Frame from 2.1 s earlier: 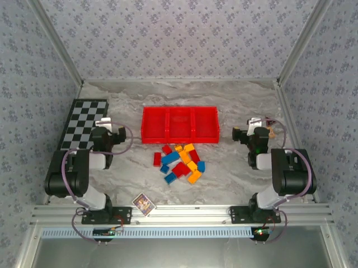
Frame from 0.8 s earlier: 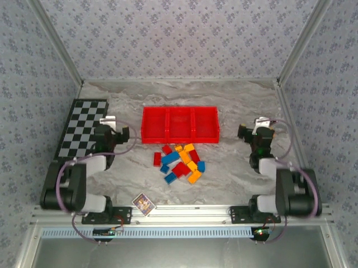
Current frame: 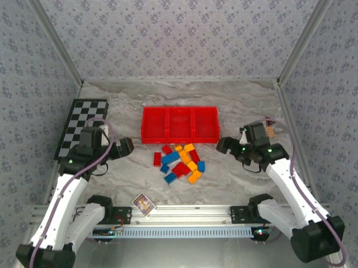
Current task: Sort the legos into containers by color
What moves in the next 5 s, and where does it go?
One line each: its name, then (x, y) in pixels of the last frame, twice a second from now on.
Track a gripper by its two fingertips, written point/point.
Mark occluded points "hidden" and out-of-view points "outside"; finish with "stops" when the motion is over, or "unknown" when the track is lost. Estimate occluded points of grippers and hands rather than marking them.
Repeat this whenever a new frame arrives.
blue rounded brick: (201, 166) (201, 166) (201, 166) (201, 166) (202, 167) (201, 162) (197, 146) (192, 131) (186, 121) (180, 120) (177, 124)
robot's left gripper: (110, 150)/(129, 144) (120, 156)/(137, 152) stops
robot's right gripper: (219, 147)/(235, 155) (203, 162)/(219, 165) (196, 160)/(210, 161) (197, 159)/(210, 160) (198, 160)/(210, 161) (203, 164)/(212, 165) (204, 165)/(210, 166) (197, 138)/(203, 138) (181, 109)/(185, 109) (178, 115)/(182, 115) (174, 117)/(184, 116)

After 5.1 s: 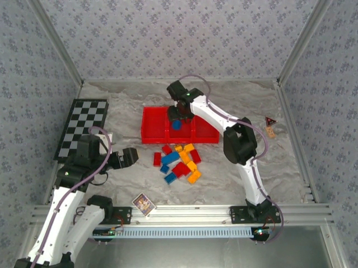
robot's left gripper: (119, 157)/(136, 154) (119, 157)/(136, 153) (119, 156)/(136, 153) (117, 156)/(134, 152) (135, 164)/(151, 165) (155, 172)/(170, 179) (163, 175)/(175, 181) (166, 177)/(175, 181) (168, 172)/(170, 173) (167, 144)/(170, 145) (177, 118)/(179, 118)
robot's right gripper: (173, 118)/(185, 116) (171, 116)/(187, 112) (175, 145)/(190, 140) (171, 153)/(184, 146) (184, 154)/(202, 153) (226, 150)/(244, 155) (232, 159)/(249, 166) (232, 160)/(250, 167) (239, 158)/(256, 166) stops

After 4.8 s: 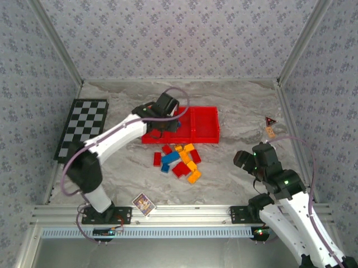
long yellow brick: (195, 176) (195, 176) (195, 176) (195, 176) (195, 176) (195, 176) (195, 176) (196, 177) (199, 178) (202, 179) (209, 155)
robot's left gripper: (171, 124)/(173, 125) (172, 116)/(185, 117) (161, 102)/(180, 104) (130, 130)/(151, 134) (120, 154)/(139, 159) stops
robot's right gripper: (239, 157)/(256, 165) (244, 159)/(261, 168) (243, 159)/(260, 167) (228, 154)/(247, 164) (205, 161)/(224, 169) (188, 167)/(207, 172) (186, 170)/(203, 174) (188, 173)/(201, 175) (188, 173)/(198, 175) (193, 174)/(200, 175) (200, 157)/(206, 157)

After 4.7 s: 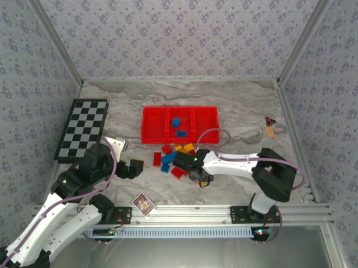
long yellow brick: (204, 180) (213, 139) (210, 123) (205, 118) stops
robot's right gripper: (199, 175)/(206, 175) (208, 134)/(214, 135) (206, 112)/(211, 112) (199, 113)/(210, 114) (200, 115)/(213, 116) (194, 139)/(209, 138) (186, 156)/(197, 151) (187, 165)/(197, 159) (188, 165)/(195, 160) (191, 166)/(197, 162) (193, 166)/(201, 160)

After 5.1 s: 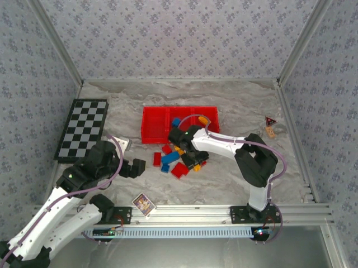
short yellow brick: (196, 166) (196, 166) (196, 166) (196, 166) (196, 166) (195, 166) (194, 166) (195, 161) (180, 161) (175, 162) (174, 162)
robot's right gripper: (193, 166)/(202, 160) (193, 166)/(201, 161) (191, 166)/(200, 162) (193, 167)/(202, 163) (193, 167)/(200, 163) (192, 167)/(198, 164) (192, 167)/(198, 164) (194, 164)/(199, 162) (202, 131)/(206, 130) (195, 131)/(206, 129) (176, 151)/(190, 147)

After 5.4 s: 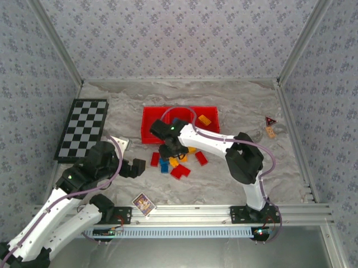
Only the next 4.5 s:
short yellow brick: (174, 162) (174, 162) (174, 163) (173, 162) hidden (206, 130) hidden hidden hidden hidden
long red brick: (201, 159) (201, 159) (201, 159) (201, 159) (201, 159) (201, 159) (201, 159) (201, 159) (183, 143) (165, 127)
robot's right gripper: (168, 157)/(181, 152) (168, 163)/(179, 158) (172, 165)/(179, 161) (176, 160)/(181, 157) (202, 123)/(208, 122) (202, 126)/(216, 123) (198, 154)/(214, 149) (198, 161)/(210, 156) (199, 158)/(203, 156) (167, 119)/(172, 118)

